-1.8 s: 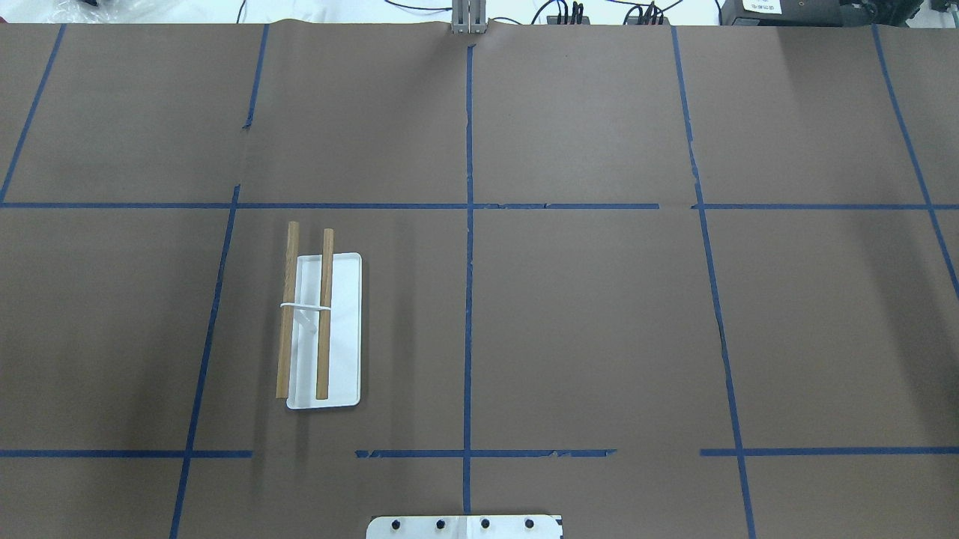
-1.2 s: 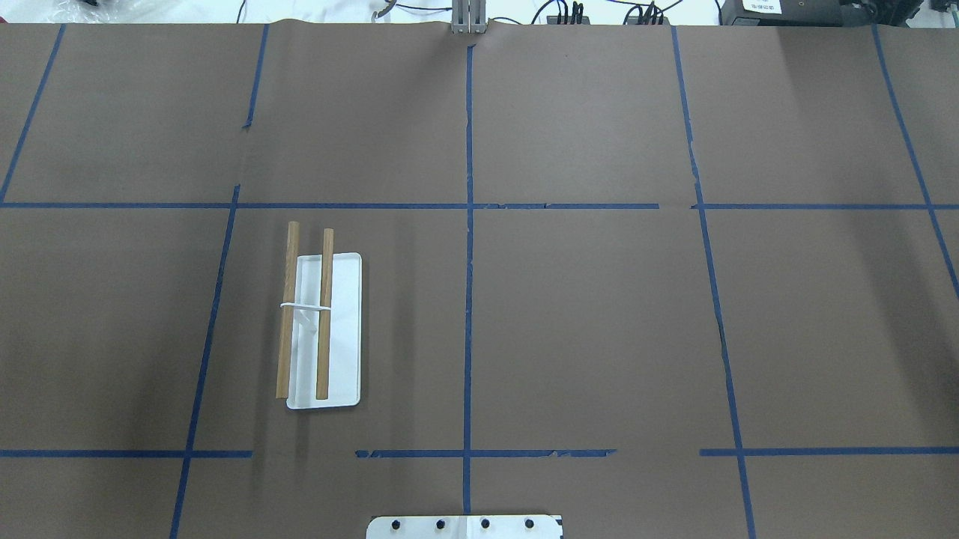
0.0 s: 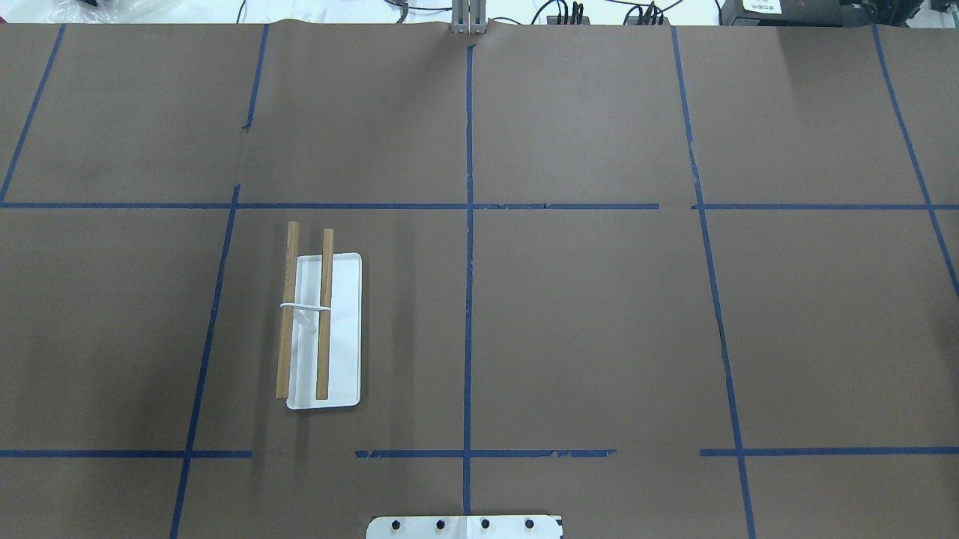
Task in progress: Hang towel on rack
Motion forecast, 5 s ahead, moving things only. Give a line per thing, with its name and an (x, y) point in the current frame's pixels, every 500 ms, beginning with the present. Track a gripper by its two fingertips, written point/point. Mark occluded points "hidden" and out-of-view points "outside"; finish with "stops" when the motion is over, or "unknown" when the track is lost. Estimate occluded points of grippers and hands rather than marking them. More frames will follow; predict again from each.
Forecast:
purple towel: hidden hidden hidden hidden hidden hidden (953, 251) (934, 179) (834, 116) (676, 87) (521, 147)
robot's left gripper: outside outside outside outside outside outside outside outside outside (2, 76)/(52, 86) (170, 91)/(210, 76)
robot's right gripper: outside outside outside outside outside outside outside outside (837, 71)/(841, 69) (635, 88)/(639, 87) (507, 162)/(512, 160)

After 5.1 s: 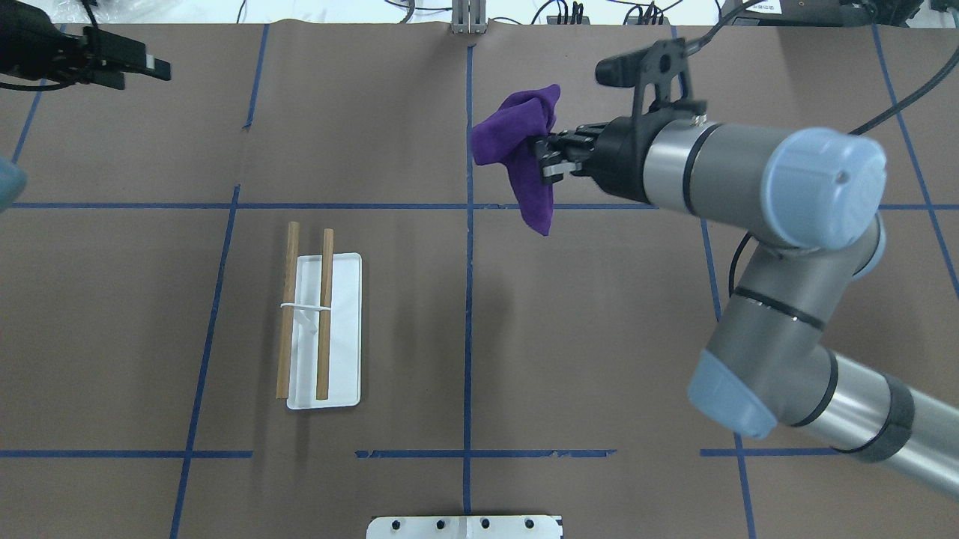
purple towel: (518, 148) (465, 194) (457, 193) (454, 191) (454, 189) (456, 193) (460, 225) (442, 187) (427, 210) (415, 189) (395, 243)
robot's left gripper: (201, 99)/(240, 78) (344, 122)/(384, 81) (407, 142)/(450, 102) (428, 163)/(473, 126) (442, 168)/(475, 142) (453, 156)/(455, 155) (452, 152)/(454, 150) (447, 149)/(449, 147) (432, 142)/(435, 140) (410, 110)/(412, 108) (383, 156)/(385, 154)
robot's right gripper: (495, 173)/(500, 171) (474, 194)/(479, 191) (464, 192)/(469, 190) (461, 190)/(466, 187) (462, 189)/(467, 186) (463, 190)/(468, 187) (449, 205)/(475, 191) (467, 231)/(532, 197) (599, 179)/(670, 156) (709, 145)/(786, 136) (782, 151)/(863, 135)

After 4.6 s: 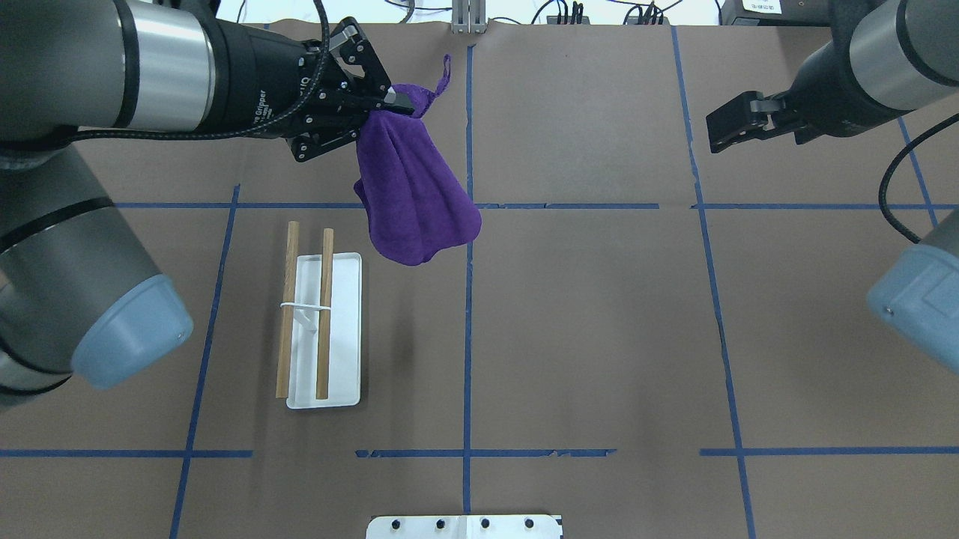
purple towel: (414, 187) (392, 250) (371, 313) (340, 325) (304, 296) (304, 296) (310, 298) (318, 301) stops
robot's left gripper: (407, 111)/(409, 108) (379, 165)/(382, 162) (339, 252)/(342, 250) (303, 272)/(305, 269) (231, 235)/(232, 232) (212, 242)/(214, 240) (205, 252)/(207, 250) (189, 257)/(206, 241) (136, 240)/(193, 207) (88, 184)/(162, 166) (2, 115)/(84, 122)
robot's right gripper: (715, 146)/(793, 136) (790, 152)/(871, 135) (852, 162)/(932, 143) (891, 155)/outside (891, 152)/outside (892, 147)/outside (892, 145)/outside (894, 144)/outside (904, 137)/outside (919, 132)/outside (958, 125)/outside

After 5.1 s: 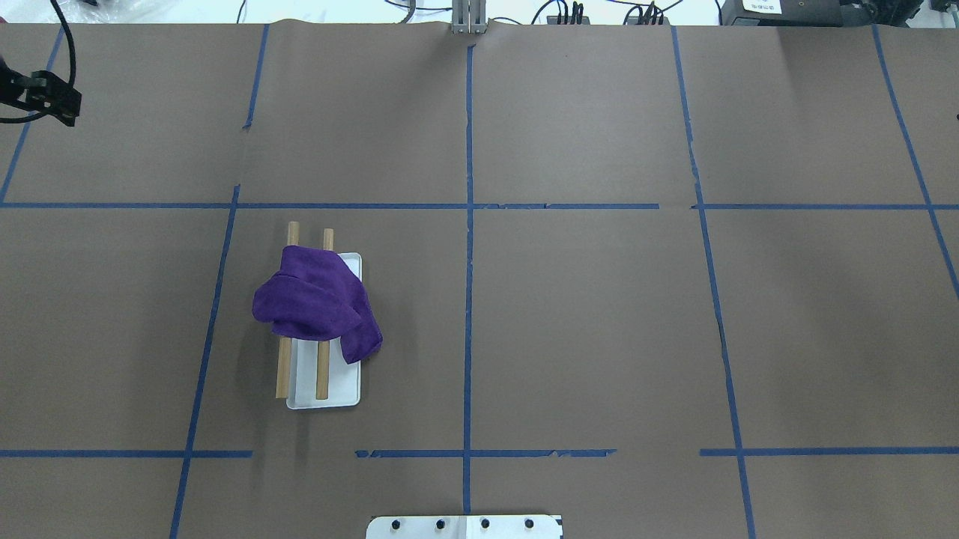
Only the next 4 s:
robot's left gripper: outside/(67, 119) outside outside outside outside stops

